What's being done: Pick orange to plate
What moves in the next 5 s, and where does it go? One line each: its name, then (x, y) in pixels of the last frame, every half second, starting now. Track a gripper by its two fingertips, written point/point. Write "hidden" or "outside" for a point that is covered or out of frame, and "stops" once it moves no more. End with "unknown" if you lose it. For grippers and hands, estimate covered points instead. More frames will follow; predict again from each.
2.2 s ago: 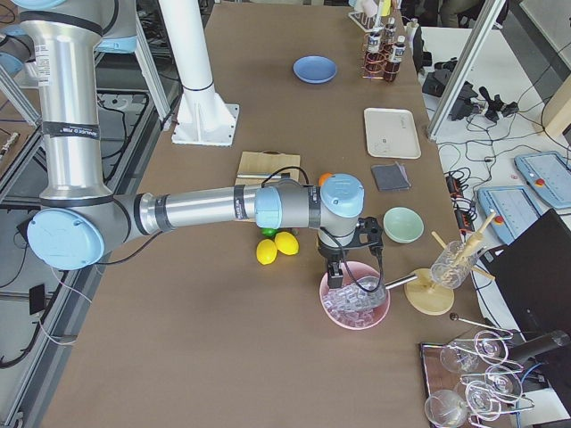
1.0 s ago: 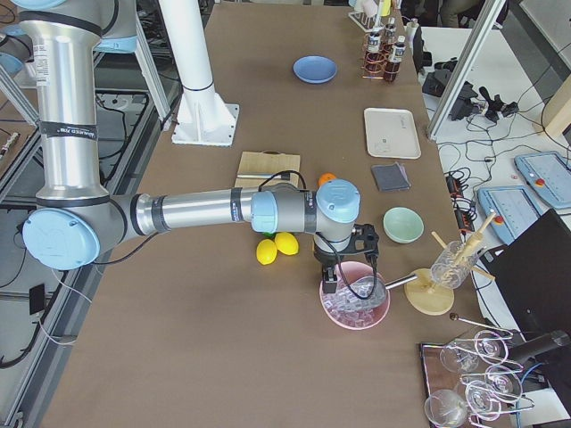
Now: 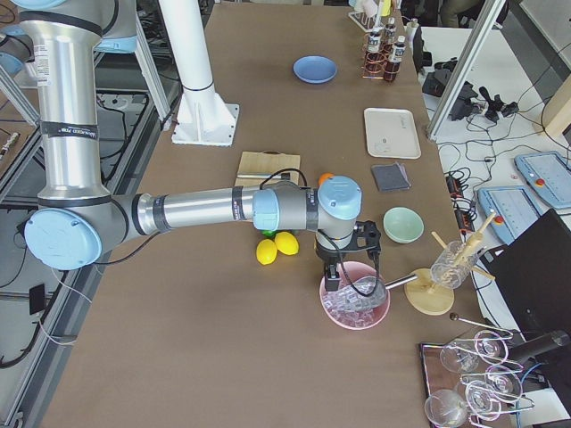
robot's left gripper: outside outside outside outside outside outside (329, 2)/(326, 8) (324, 29)/(321, 34) (316, 48)/(314, 53) (313, 55)/(310, 60) (311, 58)/(309, 62)
robot's right gripper: (326, 255)/(329, 286) (327, 253)/(331, 284) (327, 253)/(331, 284) (327, 254)/(330, 284) (327, 253)/(330, 284) (326, 252)/(330, 282) (327, 248)/(331, 279) (333, 239)/(337, 270) (339, 229)/(341, 259) stops

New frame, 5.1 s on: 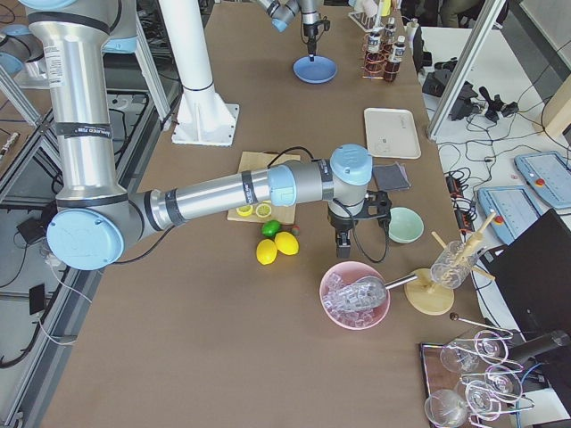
blue plate: (315, 69) (312, 70) (312, 73) (318, 82) (321, 91) (314, 106) (307, 120) (306, 126) stops
orange: hidden hidden hidden hidden (327, 183) (327, 183) (327, 183) (327, 183) (327, 183) (328, 175) (329, 165)
robot's left gripper: (311, 58)/(309, 62) (311, 62)/(310, 62) (314, 54)/(314, 54) (320, 57)/(320, 57) (314, 80)/(314, 81) (300, 103)/(300, 103) (299, 111)/(299, 111) (300, 107)/(303, 112) (299, 105)/(304, 111) (300, 105)/(305, 111) (305, 98)/(307, 104)
robot's right gripper: (339, 225)/(341, 254) (338, 225)/(341, 254) (342, 212)/(345, 241) (342, 181)/(343, 206) (337, 168)/(338, 190) (330, 165)/(330, 184) (328, 169)/(328, 188) (328, 165)/(329, 183) (329, 171)/(329, 188) (329, 177)/(330, 193) (330, 162)/(330, 176)

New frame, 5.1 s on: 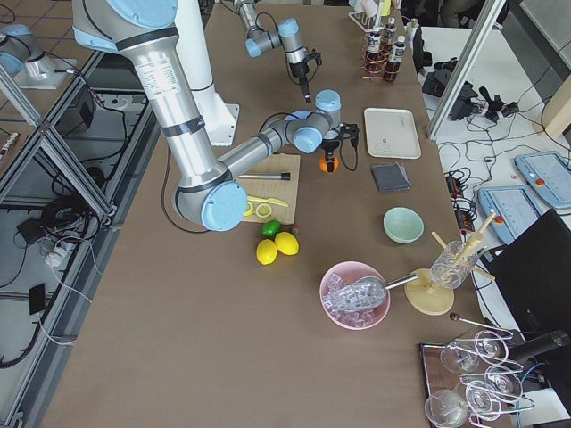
orange: (329, 164) (322, 149) (314, 134) (307, 127) stops
robot's left gripper: (306, 96)/(307, 103) (317, 80)/(313, 89) (321, 67)/(317, 77) (322, 58)/(318, 68) (323, 55)/(320, 64) (323, 35)/(319, 45) (322, 1)/(316, 10) outside stops
robot's right gripper: (330, 158)/(330, 172) (321, 129)/(321, 143) (312, 123)/(313, 135) (306, 124)/(308, 136) (308, 117)/(308, 131) (318, 103)/(317, 118) (324, 130)/(325, 147) (335, 189)/(340, 211) (324, 239)/(329, 267) (316, 254)/(318, 284) (313, 257)/(315, 287)

